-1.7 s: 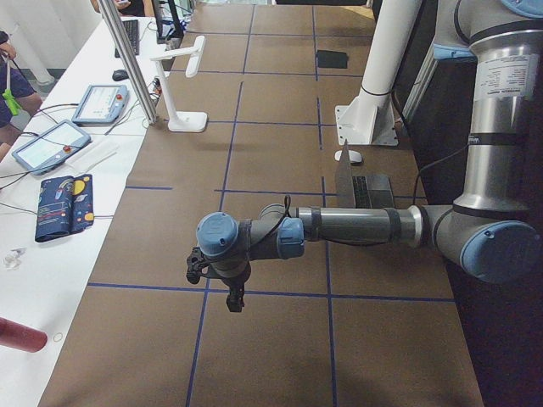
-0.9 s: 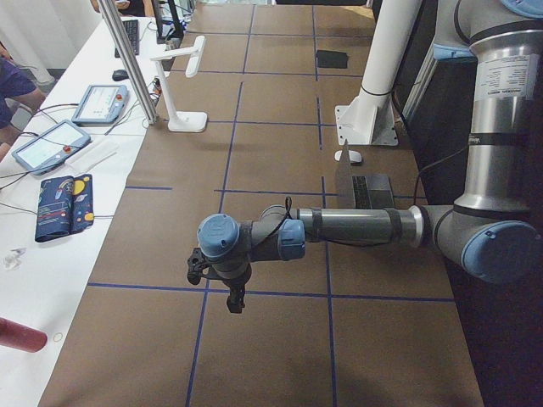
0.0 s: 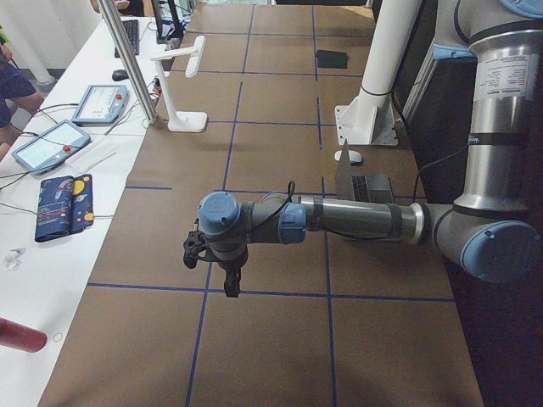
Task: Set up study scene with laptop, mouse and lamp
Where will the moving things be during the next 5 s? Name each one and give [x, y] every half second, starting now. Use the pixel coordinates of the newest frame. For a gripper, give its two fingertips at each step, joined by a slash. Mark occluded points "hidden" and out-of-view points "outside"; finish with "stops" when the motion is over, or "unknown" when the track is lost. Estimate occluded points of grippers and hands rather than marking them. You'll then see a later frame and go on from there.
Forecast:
grey laptop: [366, 200] [366, 200] [366, 200] [366, 200] [366, 200] [366, 200] [366, 200] [362, 201] [357, 202] [352, 203] [324, 192]
robot's left gripper: [237, 290]/[240, 259] [251, 239]/[245, 211] [285, 192]/[268, 171] [308, 162]/[285, 147] [330, 159]/[305, 151] [355, 163]/[329, 159] [365, 167]/[339, 164] [363, 176]/[338, 173] [356, 180]/[341, 178] [337, 175]/[335, 175] [313, 170]/[311, 170]

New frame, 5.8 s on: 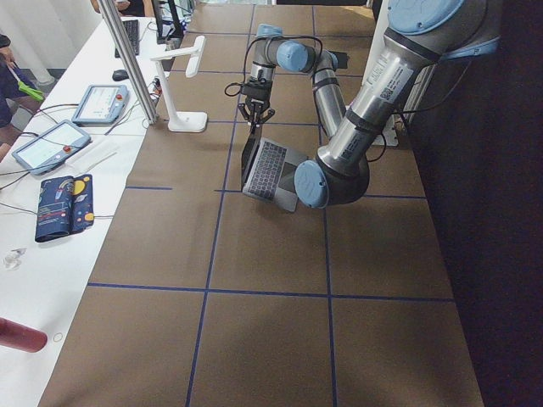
grey laptop: [269, 170] [253, 141] [249, 130] [248, 126] stops
robot's left gripper: [253, 134]/[252, 134] [237, 109]/[236, 109] [232, 98]/[231, 98] [230, 95]/[229, 95] [236, 96]/[227, 94] [261, 95]/[240, 87] [294, 109]/[277, 97] [311, 124]/[298, 111] [320, 123]/[310, 109] stops
robot's right gripper: outside outside outside outside outside outside [286, 6]/[289, 1] [299, 21]/[302, 15] [310, 42]/[312, 35] [324, 53]/[327, 45] [328, 54]/[330, 46]

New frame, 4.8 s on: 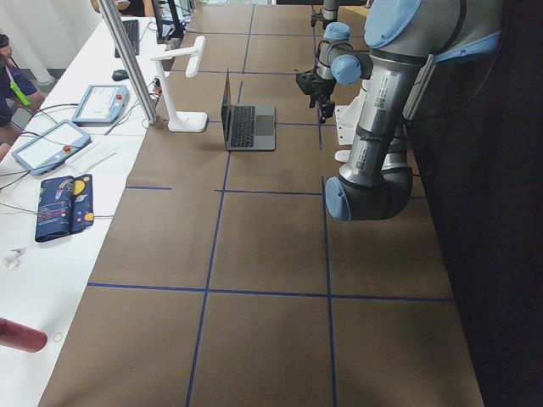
black mouse pad: hidden hidden hidden hidden hidden hidden [315, 64] [304, 68] [292, 73] [279, 81] [267, 89]
robot's left gripper: [321, 123]/[312, 109] [321, 123]/[312, 109] [322, 123]/[312, 109] [322, 123]/[312, 109] [321, 124]/[312, 110] [327, 132]/[319, 119] [334, 141]/[330, 126] [342, 149]/[339, 133] [345, 155]/[343, 140] stops
robot's right gripper: [328, 53]/[330, 45] [329, 56]/[331, 47] [330, 56]/[331, 50] [331, 54]/[331, 54] [330, 54]/[330, 54] [325, 56]/[325, 56] [314, 53]/[314, 53] [305, 56]/[305, 56] [289, 64]/[289, 64] [273, 75]/[273, 75] [264, 82]/[264, 82]

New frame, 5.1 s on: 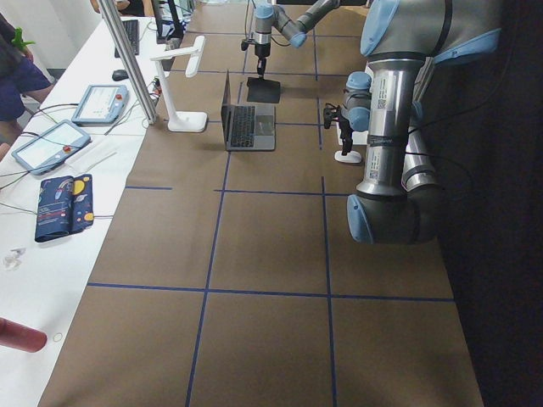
white computer mouse: [348, 156] [348, 156] [348, 156] [348, 156] [348, 156] [348, 156] [348, 156] [348, 155] [347, 153] [341, 147] [332, 137]
robot's left gripper: [344, 155]/[342, 139] [344, 155]/[342, 140] [348, 156]/[347, 141] [355, 160]/[354, 145] [356, 165]/[356, 150] [355, 161]/[354, 146] [349, 162]/[348, 147] [347, 163]/[346, 149] [347, 160]/[346, 146] [344, 155]/[343, 146] [330, 143]/[329, 133]
robot's right gripper: [262, 82]/[262, 82] [258, 80]/[258, 79] [253, 73]/[257, 67] [254, 62]/[258, 54] [256, 51]/[258, 42] [257, 50]/[259, 41] [257, 49]/[260, 40] [258, 49]/[261, 40] [260, 48]/[262, 39] [260, 48]/[263, 39] [265, 45]/[267, 36]

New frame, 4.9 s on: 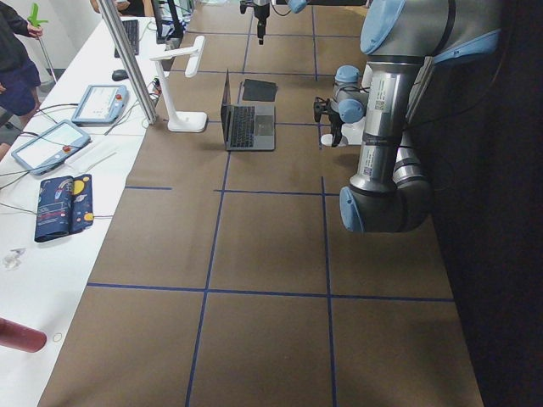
white computer mouse: [334, 140] [311, 118] [291, 98] [276, 85] [266, 86] [261, 87] [258, 88] [258, 89] hidden hidden hidden
robot's left gripper: [333, 146]/[332, 136] [309, 125]/[308, 116] [289, 101]/[290, 92] [274, 90]/[275, 81] [265, 92]/[266, 83] [259, 94]/[260, 85] [258, 94]/[260, 81] [255, 90]/[257, 75] [259, 92]/[260, 77] [258, 112]/[259, 95] [242, 146]/[247, 128]
robot's right gripper: [263, 45]/[266, 36] [274, 36]/[275, 27] [281, 24]/[280, 16] [285, 12]/[283, 5] [286, 7]/[284, 1] stops

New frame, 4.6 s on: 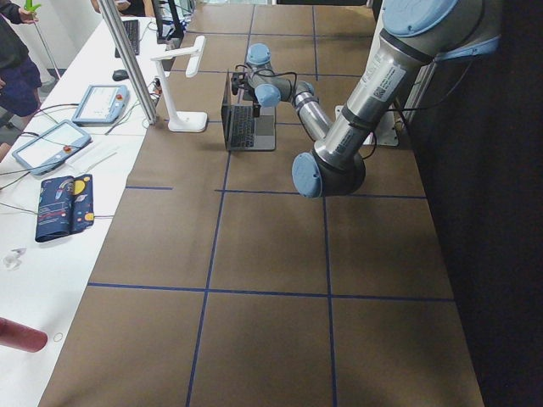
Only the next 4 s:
robot's left gripper: [256, 118]/[257, 100] [238, 155]/[244, 137] [223, 218]/[232, 197] [231, 290]/[240, 261] [249, 312]/[256, 281] [252, 310]/[257, 279] stops

